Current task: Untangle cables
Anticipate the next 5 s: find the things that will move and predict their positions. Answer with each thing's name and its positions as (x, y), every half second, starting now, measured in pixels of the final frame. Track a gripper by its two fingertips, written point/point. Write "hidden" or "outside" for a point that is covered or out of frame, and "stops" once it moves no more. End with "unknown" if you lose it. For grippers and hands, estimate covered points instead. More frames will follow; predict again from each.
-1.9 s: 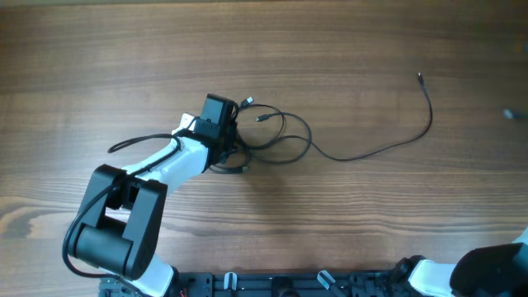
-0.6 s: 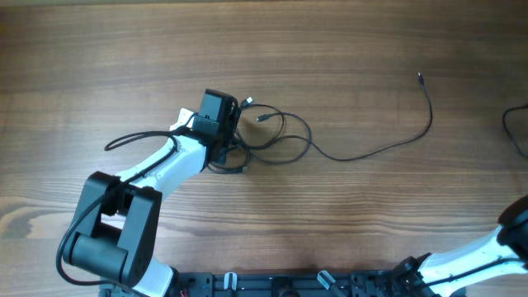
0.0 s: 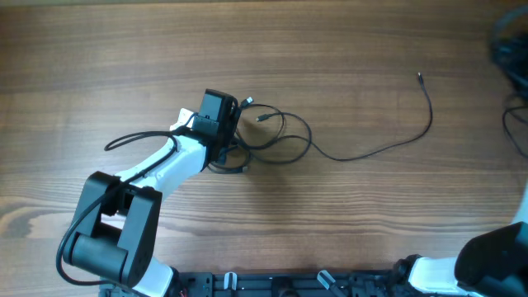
thin black USB cable: (318, 128) (318, 128) (318, 128) (318, 128) (318, 128) (318, 128) (318, 128) (337, 128) (394, 129) (406, 129) (406, 129)
thicker black cable: (250, 147) (249, 147) (249, 147) (248, 147) (247, 147) (246, 147) (270, 136) (301, 108) (332, 49) hidden hidden
robot's left gripper: (221, 148)/(232, 114) (221, 148)/(232, 114) (201, 161)/(213, 126) (162, 131)/(186, 102) (93, 171)/(113, 132) (100, 193)/(121, 153) (107, 200)/(128, 160) stops
robot's right gripper: (487, 40)/(515, 72) (336, 104)/(369, 118) (318, 123)/(350, 141) (278, 122)/(307, 120) (219, 146)/(237, 131) (220, 153)/(228, 146) (241, 146)/(242, 146) (372, 55)/(373, 55) (374, 10)/(374, 10) outside outside

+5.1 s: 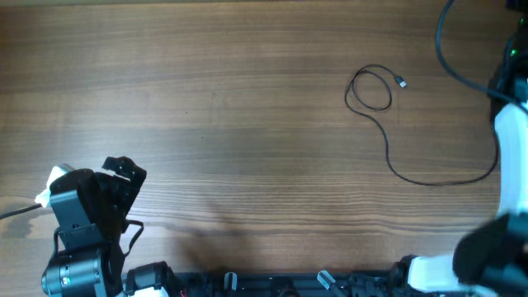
thin black USB cable: (406, 129) (406, 129) (406, 129) (406, 129) (406, 129) (406, 129) (406, 129) (406, 130) (373, 128) (249, 119) (281, 148)
thicker black cable: hidden (477, 25) (465, 29) (469, 40) (474, 50) (473, 54) (472, 58) stops
black cable: hidden hidden (517, 132) (518, 137) (519, 144) stops
robot's right gripper: outside outside (498, 31)/(499, 31) outside (491, 32)/(502, 36) (468, 15)/(502, 31) (356, 74)/(386, 70) (345, 119)/(366, 104) (322, 111)/(323, 111) (213, 80)/(213, 80) (275, 74)/(275, 74)

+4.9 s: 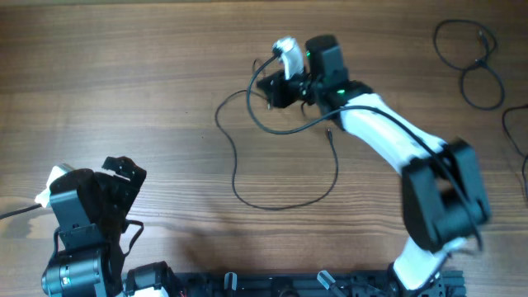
thin black USB cable: (272, 140) (318, 181) (309, 202) (309, 198) (309, 198) (326, 173) (318, 127) (351, 103) (343, 91) (345, 87) (347, 87)
robot's right gripper: (260, 81)/(260, 81) (335, 144)/(336, 144) (276, 180)/(309, 166) (253, 248)/(270, 222) (265, 247)/(277, 230) (279, 187)/(280, 187) (292, 56)/(292, 56) (348, 64)/(350, 64) (320, 118)/(348, 103) (318, 120)/(331, 110) (338, 104)/(338, 104)

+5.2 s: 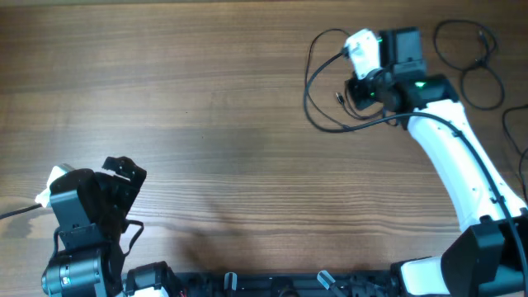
thin black USB cable: (346, 87) (346, 87) (348, 87) (352, 87) (354, 73) (358, 65) (367, 64) (370, 62) (376, 58) (399, 50) (403, 48)
robot's right gripper: (357, 77)/(358, 77) (336, 112)/(366, 95) (331, 123)/(355, 109) (334, 117)/(334, 117) (362, 72)/(363, 71) (396, 64)/(402, 61) (317, 95)/(336, 79) (341, 129)/(354, 119) (363, 112)/(364, 112) (428, 79)/(429, 79) (410, 79)/(410, 79)

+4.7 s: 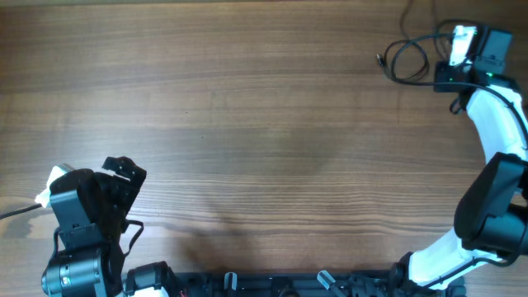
thin black USB cable: (415, 45) (394, 50) (396, 62) (388, 67) stops
robot's right gripper: (452, 70)/(452, 70) (372, 76)/(373, 76) (424, 112)/(428, 114) (395, 82)/(436, 83) (393, 81)/(437, 83) (413, 128)/(469, 126) (401, 120)/(453, 117) (406, 139)/(467, 128) (396, 140)/(449, 134) (405, 142)/(447, 146) (390, 150)/(436, 151)

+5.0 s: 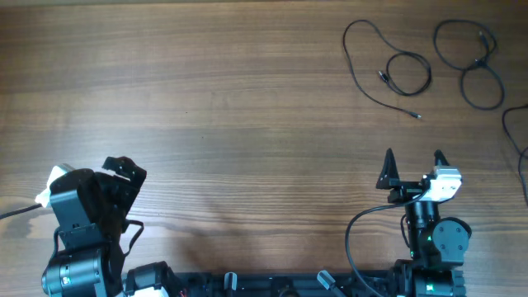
robot's left gripper: (107, 200)/(128, 160) (107, 200)/(128, 160) (103, 204)/(124, 166) (110, 217)/(135, 194) (127, 161)/(165, 155) (140, 162)/(178, 156) (145, 158)/(188, 159) stops

